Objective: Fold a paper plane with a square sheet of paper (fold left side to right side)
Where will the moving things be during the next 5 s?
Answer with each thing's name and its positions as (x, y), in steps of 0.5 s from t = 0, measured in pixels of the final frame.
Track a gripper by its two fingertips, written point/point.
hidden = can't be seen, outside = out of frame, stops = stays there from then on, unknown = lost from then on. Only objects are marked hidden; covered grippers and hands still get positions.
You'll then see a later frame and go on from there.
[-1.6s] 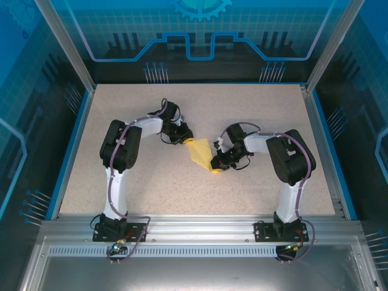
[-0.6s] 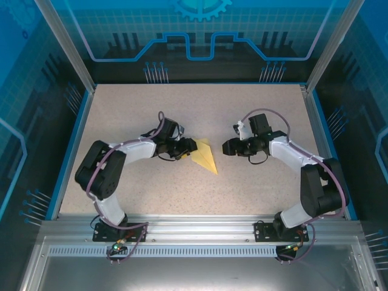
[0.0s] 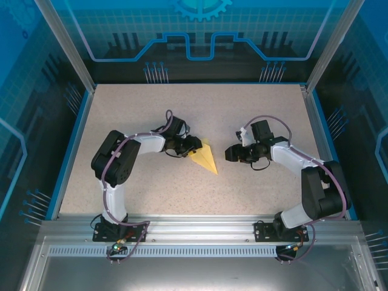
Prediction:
yellow folded paper: (203, 155) (204, 140) (206, 125) (207, 110) (211, 112) (210, 114) hidden (212, 148) stops
robot's left gripper: (195, 152)/(201, 148) (200, 149)/(204, 147) (205, 133)/(205, 133) (205, 103)/(205, 103) (208, 105)/(208, 105) (200, 105)/(207, 110) (154, 115)/(170, 116) (144, 118)/(162, 117) (151, 122)/(169, 120) (185, 137)/(199, 132) (204, 141)/(208, 139)
robot's right gripper: (225, 157)/(233, 158) (226, 158)/(234, 159) (233, 147)/(243, 152) (230, 138)/(235, 135) (214, 132)/(216, 127) (217, 132)/(218, 131) (226, 146)/(226, 145) (219, 157)/(221, 155) (208, 170)/(221, 155) (223, 152)/(241, 149) (230, 150)/(242, 153)

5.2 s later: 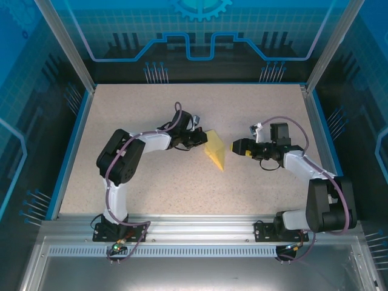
yellow folded paper: (215, 149) (216, 150) (215, 153) (216, 154) (217, 156) (217, 156) stops
robot's left gripper: (207, 140)/(207, 140) (208, 141)/(208, 141) (207, 144)/(210, 144) (191, 134)/(202, 138) (206, 168)/(218, 177) (208, 164)/(219, 174) (207, 167)/(215, 174) (207, 166)/(217, 174) (212, 166)/(220, 173) (211, 169)/(216, 174) (211, 169)/(214, 171)
robot's right gripper: (230, 147)/(241, 151) (226, 140)/(230, 140) (222, 142)/(222, 142) (223, 144)/(223, 144) (224, 146)/(224, 146) (224, 147)/(224, 147) (223, 147)/(224, 148) (225, 148)/(225, 148) (225, 148)/(225, 149) (224, 150)/(224, 150) (225, 147)/(228, 149)

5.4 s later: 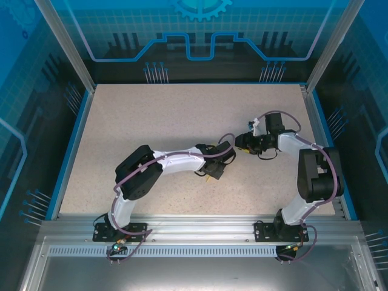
robot's left gripper: (212, 169)/(214, 170) (211, 170)/(212, 171) (208, 169)/(209, 169) (207, 168)/(207, 168) (205, 168)/(208, 168) (201, 159)/(208, 158) (198, 156)/(203, 154) (202, 154)/(206, 152) (202, 156)/(206, 154) (201, 157)/(207, 154) (203, 167)/(209, 165)
robot's right gripper: (233, 145)/(238, 148) (230, 157)/(235, 160) (217, 159)/(223, 161) (209, 154)/(215, 157) stops

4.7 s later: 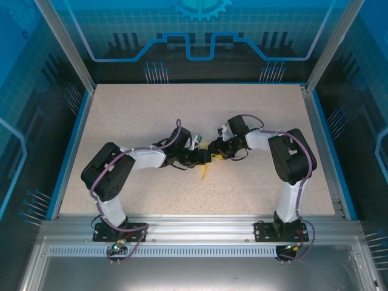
robot's left gripper: (204, 163)/(211, 160) (204, 167)/(210, 165) (205, 167)/(208, 166) (206, 167)/(208, 167) (202, 164)/(207, 163) (199, 154)/(204, 151) (201, 156)/(206, 154) (204, 155)/(206, 154) (203, 155)/(204, 155) stops

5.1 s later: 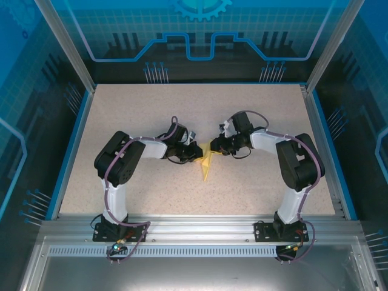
robot's left gripper: (202, 157)/(203, 157) (202, 157)/(203, 157) (202, 157)/(203, 157) (202, 157)/(203, 157) (197, 156)/(202, 154) (201, 167)/(208, 165) (205, 163)/(210, 162) (208, 165)/(209, 164) (206, 170)/(208, 169) (208, 168)/(212, 167) (211, 170)/(215, 169)

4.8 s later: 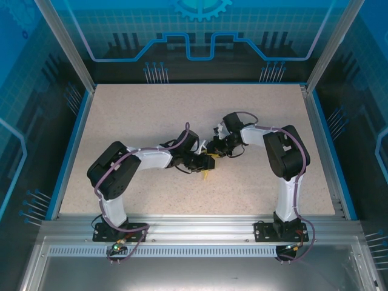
robot's left gripper: (211, 169)/(215, 168) (210, 171)/(214, 170) (208, 173)/(213, 172) (208, 175)/(212, 174) (211, 180)/(215, 180) (211, 189)/(216, 189) (209, 178)/(214, 178) (210, 175)/(215, 175) (210, 177)/(213, 176) stops
robot's right gripper: (207, 154)/(209, 155) (207, 154)/(209, 155) (207, 154)/(209, 155) (207, 154)/(209, 155) (206, 156)/(209, 156) (206, 156)/(208, 157) (206, 156)/(208, 157) (206, 156)/(208, 157) (216, 144)/(216, 144) (209, 162)/(209, 162) (207, 164)/(207, 164)

